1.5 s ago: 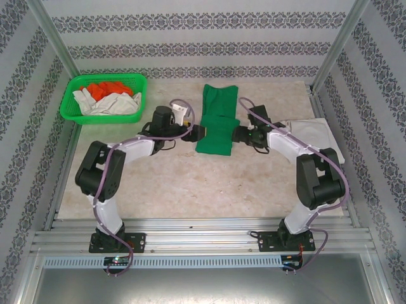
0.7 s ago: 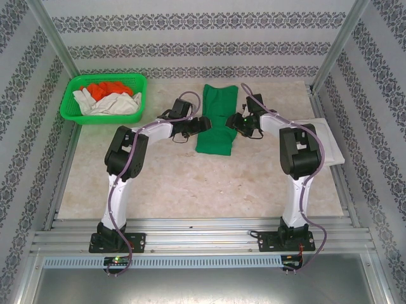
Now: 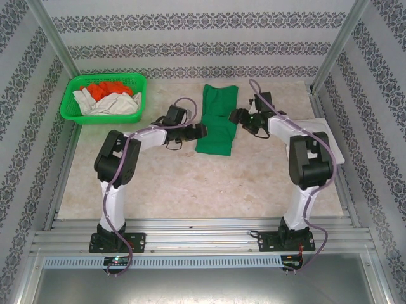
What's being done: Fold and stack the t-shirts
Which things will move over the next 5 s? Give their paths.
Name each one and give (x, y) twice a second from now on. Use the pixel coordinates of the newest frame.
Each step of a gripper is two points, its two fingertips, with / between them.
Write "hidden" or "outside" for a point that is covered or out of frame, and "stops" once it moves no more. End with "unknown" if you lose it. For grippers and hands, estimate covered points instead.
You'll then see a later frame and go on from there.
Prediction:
green t-shirt: (218, 120) (217, 129) (217, 136) (217, 138) (218, 140) (218, 140) (217, 148) stops
robot's left gripper: (188, 136)/(204, 132) (172, 136)/(189, 132) (169, 135)/(186, 132) (171, 133)/(189, 134) (167, 142)/(181, 155) (166, 146)/(179, 160) (167, 146)/(179, 161) (167, 144)/(180, 160) (169, 137)/(183, 149) (178, 124)/(192, 123) (196, 130)/(204, 129)
robot's right gripper: (231, 119)/(242, 126) (208, 129)/(220, 129) (207, 153)/(218, 152) (210, 156)/(224, 146) (211, 180)/(216, 168) (212, 174)/(213, 172) (211, 174)/(211, 174) (214, 167)/(214, 167) (216, 141)/(216, 141) stops

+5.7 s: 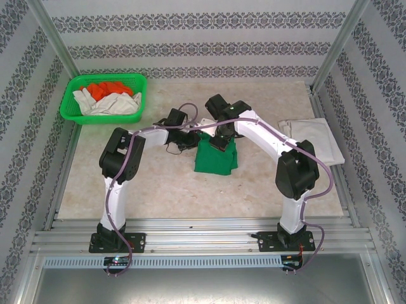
green t-shirt: (216, 150) (214, 150) (212, 151) (211, 150) (211, 150) (210, 150) (209, 150) (209, 150) stops
robot's left gripper: (200, 145)/(201, 145) (196, 155)/(196, 155) (196, 154)/(196, 154) (193, 154)/(198, 152) (171, 159)/(180, 156) (163, 155)/(179, 153) (177, 146)/(192, 142) (191, 146)/(203, 141) (192, 145)/(204, 140) (191, 146)/(204, 141) (186, 150)/(200, 145)
robot's right gripper: (216, 145)/(216, 145) (213, 145)/(213, 145) (209, 133)/(209, 133) (206, 132)/(206, 132) (208, 134)/(208, 134) (202, 139)/(211, 127) (220, 141)/(237, 140) (218, 153)/(226, 155) (213, 152)/(213, 152) (215, 146)/(223, 150) (217, 144)/(227, 150)

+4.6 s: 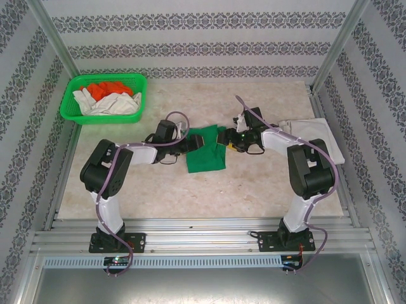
green t-shirt: (206, 149) (206, 149) (202, 148) (199, 148) (210, 147) (239, 147) (272, 146) (300, 138) (313, 131) (309, 132) (308, 129)
robot's left gripper: (189, 147)/(202, 143) (188, 150)/(201, 145) (190, 149)/(203, 144) (190, 149)/(202, 143) (186, 149)/(200, 145) (180, 144)/(196, 147) (192, 137)/(207, 143) (193, 140)/(208, 146) stops
robot's right gripper: (218, 142)/(227, 147) (214, 143)/(224, 148) (205, 143)/(214, 147) (203, 142)/(208, 144) (213, 146)/(213, 146) (250, 142)/(250, 142) (284, 142)/(285, 141) (310, 129)/(310, 129) (320, 121)/(320, 120) (314, 123)/(314, 123) (315, 121)/(315, 121)

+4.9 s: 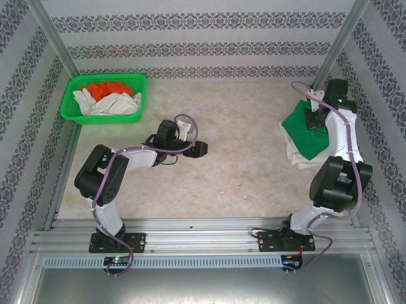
green t-shirt: (308, 129) (311, 131) (315, 131) (319, 131) (320, 131) (320, 131) (319, 131) (316, 132) (315, 133) stops
robot's left gripper: (193, 144)/(207, 147) (192, 145)/(207, 149) (193, 143)/(208, 147) (196, 141)/(210, 144) (195, 145)/(209, 148) (195, 145)/(209, 148) (195, 145)/(209, 148) (195, 146)/(209, 149) (186, 133)/(202, 138) (130, 130)/(151, 131) (119, 144)/(141, 144)
robot's right gripper: (314, 121)/(314, 121) (320, 125)/(321, 125) (315, 125)/(336, 121) (296, 135)/(313, 130) (305, 137)/(318, 133) (307, 141)/(319, 136) (310, 136)/(311, 135) (307, 136)/(308, 136) (284, 125)/(306, 127) (281, 139)/(301, 146) (273, 135)/(294, 140)

